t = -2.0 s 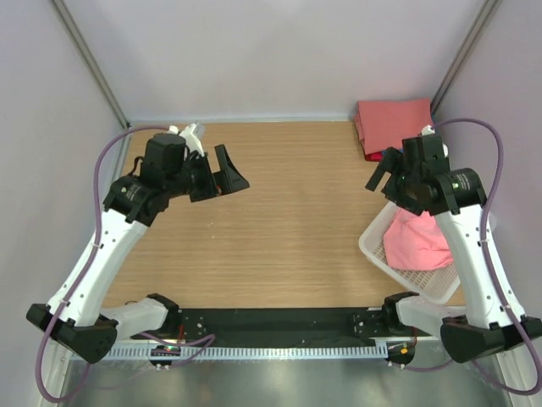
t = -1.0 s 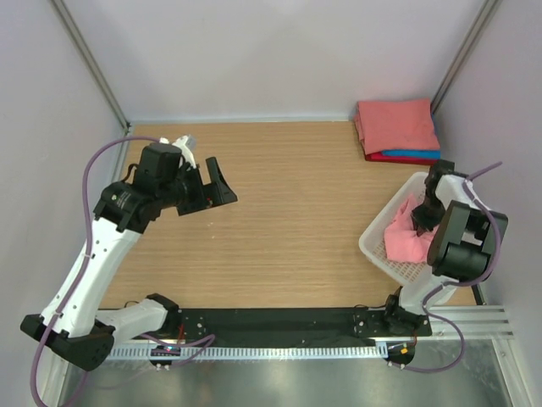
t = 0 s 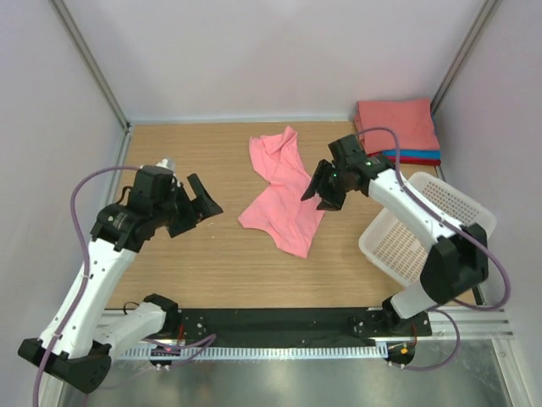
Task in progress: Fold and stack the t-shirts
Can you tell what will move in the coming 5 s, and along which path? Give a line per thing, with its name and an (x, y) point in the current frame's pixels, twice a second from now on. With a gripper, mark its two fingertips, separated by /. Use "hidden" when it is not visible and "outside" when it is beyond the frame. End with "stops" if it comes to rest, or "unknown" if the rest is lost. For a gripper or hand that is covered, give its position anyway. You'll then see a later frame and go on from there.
pink t-shirt: (283, 194) (283, 194) (283, 194) (285, 191) (294, 171) (325, 169) (278, 224) stops
robot's left gripper: (197, 223)/(221, 209) (220, 209)/(242, 196) (234, 220)/(252, 212) (248, 216)/(248, 216) (244, 177)/(244, 177) (241, 158)/(241, 158) (186, 238)/(188, 236) (237, 205)/(247, 203) (281, 231)/(287, 235) (278, 233)/(284, 237) (279, 230)/(283, 233)
robot's right gripper: (303, 199)/(317, 207) (296, 194)/(308, 196) (311, 229)/(325, 232) (312, 214)/(329, 218) (322, 191)/(322, 191) (372, 142)/(372, 142) (257, 196)/(263, 195) (330, 181)/(343, 184) (356, 191)/(369, 195) (358, 196)/(371, 201) (358, 199)/(370, 203)

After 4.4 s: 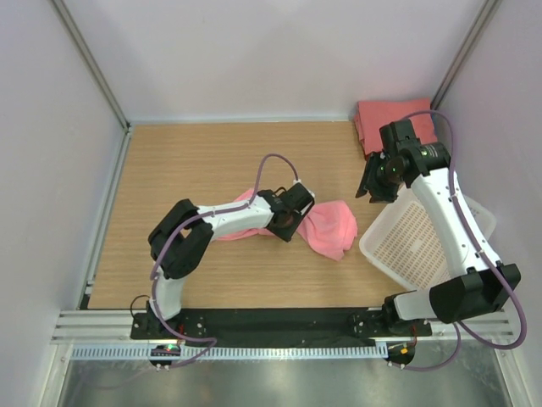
pink t-shirt: (278, 224) (278, 224) (278, 224) (271, 220) (264, 218) (261, 218) (260, 217) stops
robot's left gripper: (280, 233)/(286, 237) (277, 230)/(283, 234) (281, 213)/(281, 213) (191, 171)/(191, 171) (187, 179)/(187, 179) (181, 178)/(181, 178) (176, 180)/(176, 180) (157, 184)/(157, 184) (160, 187)/(160, 187) (166, 180)/(166, 180) (170, 179)/(170, 179)
robot's right gripper: (358, 196)/(371, 200) (358, 199)/(370, 203) (357, 203)/(370, 208) (330, 243)/(344, 243) (329, 262)/(342, 259) (339, 244)/(342, 243) (339, 256)/(339, 255) (332, 216)/(332, 216) (327, 199)/(334, 199) (332, 216)/(341, 214) (332, 215)/(342, 212)

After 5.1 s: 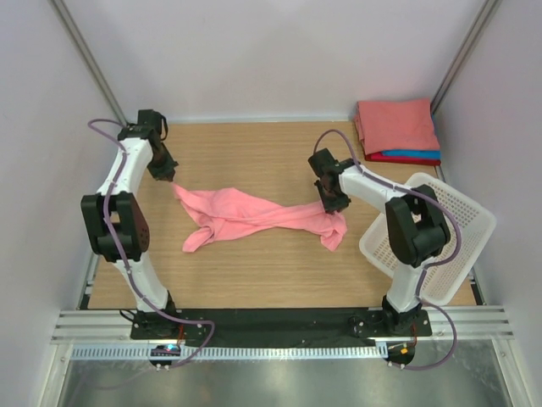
pink t-shirt: (256, 216) (255, 189) (279, 180) (329, 206) (356, 227) (359, 227) stops
robot's left gripper: (171, 180)/(171, 180) (167, 156)/(167, 156) (112, 95)/(112, 95) (170, 188)/(171, 186) (233, 221)/(239, 220) (304, 226)/(312, 228) (315, 243)/(326, 243) (320, 245)/(329, 246) (322, 246)/(327, 247) (323, 245)/(327, 246) (312, 231)/(312, 231)
robot's right gripper: (333, 212)/(338, 211) (340, 155)/(340, 155) (351, 127)/(351, 127) (362, 182)/(362, 182) (385, 187)/(385, 187) (405, 183)/(405, 183) (405, 183)/(405, 183) (409, 185)/(409, 185) (410, 186)/(410, 186) (410, 189)/(410, 189) (406, 181)/(406, 181)

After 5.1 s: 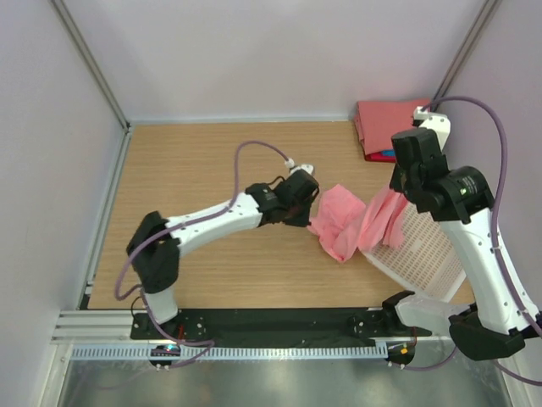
pink t-shirt: (358, 222) (316, 184) (261, 195) (230, 211) (233, 226) (258, 247) (250, 212) (256, 184) (256, 186) (256, 187) (224, 135)
robot's left gripper: (306, 221)/(306, 221) (180, 119)/(180, 119) (58, 126)/(58, 126) (57, 143)/(57, 143) outside (133, 127)/(133, 127) (163, 116)/(163, 116) (183, 99)/(183, 99) (182, 107)/(182, 107) (182, 113)/(182, 113) (139, 62)/(139, 62)
robot's right gripper: (404, 176)/(404, 176) (386, 98)/(386, 98) (382, 123)/(382, 123) (374, 153)/(374, 153) (416, 165)/(416, 165) (356, 137)/(356, 137) (324, 135)/(324, 135) (328, 115)/(328, 115) (327, 117)/(327, 117) (329, 119)/(329, 119) (340, 91)/(340, 91)

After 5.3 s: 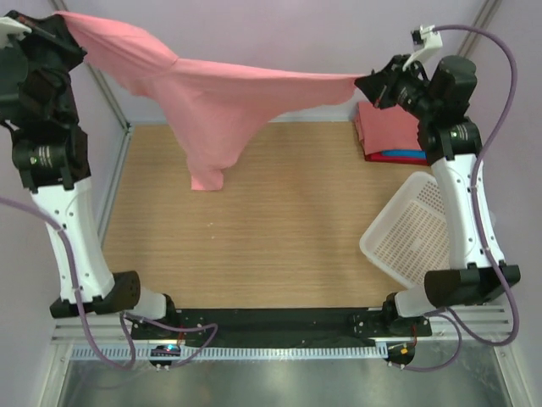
pink t-shirt: (203, 100) (225, 150) (238, 176) (242, 183) (245, 187) (245, 187) (241, 179) (214, 131) (219, 157) (235, 208) (251, 194)
robot's left gripper: (60, 16)/(60, 16) (115, 93)/(115, 93) (139, 113)/(139, 113) (169, 148)/(169, 148) (171, 142)/(171, 142) (170, 139)/(170, 139) (170, 138)/(170, 138) (105, 68)/(105, 68) (12, 72)/(12, 72) (106, 88)/(106, 88) (171, 102)/(171, 102)
robot's right gripper: (359, 81)/(359, 81) (350, 165)/(350, 165) (336, 181)/(336, 181) (333, 167)/(339, 168) (330, 168)/(337, 168) (325, 170)/(331, 170) (329, 171)/(329, 171) (358, 93)/(358, 93) (400, 114)/(400, 114) (369, 126)/(369, 126) (338, 130)/(338, 130)

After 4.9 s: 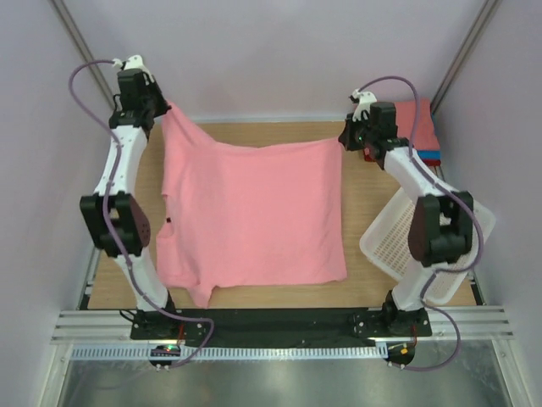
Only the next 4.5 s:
pink t-shirt: (250, 210) (251, 165) (236, 133) (227, 150) (237, 187) (244, 189) (253, 189) (256, 192) (256, 196) (256, 199)
robot's left gripper: (164, 101)/(164, 101) (173, 88)/(173, 88) (122, 42)/(122, 42) outside (75, 19)/(75, 19) (176, 119)/(176, 119) (180, 107)/(180, 107) (172, 125)/(172, 125) (177, 158)/(177, 158) (181, 177)/(181, 177)
robot's right gripper: (342, 138)/(342, 138) (333, 112)/(333, 112) (354, 79)/(354, 79) (443, 92)/(443, 92) (405, 79)/(405, 79) (331, 131)/(331, 131) (326, 116)/(326, 116) (329, 124)/(329, 124) (339, 134)/(339, 134) (342, 151)/(342, 151)

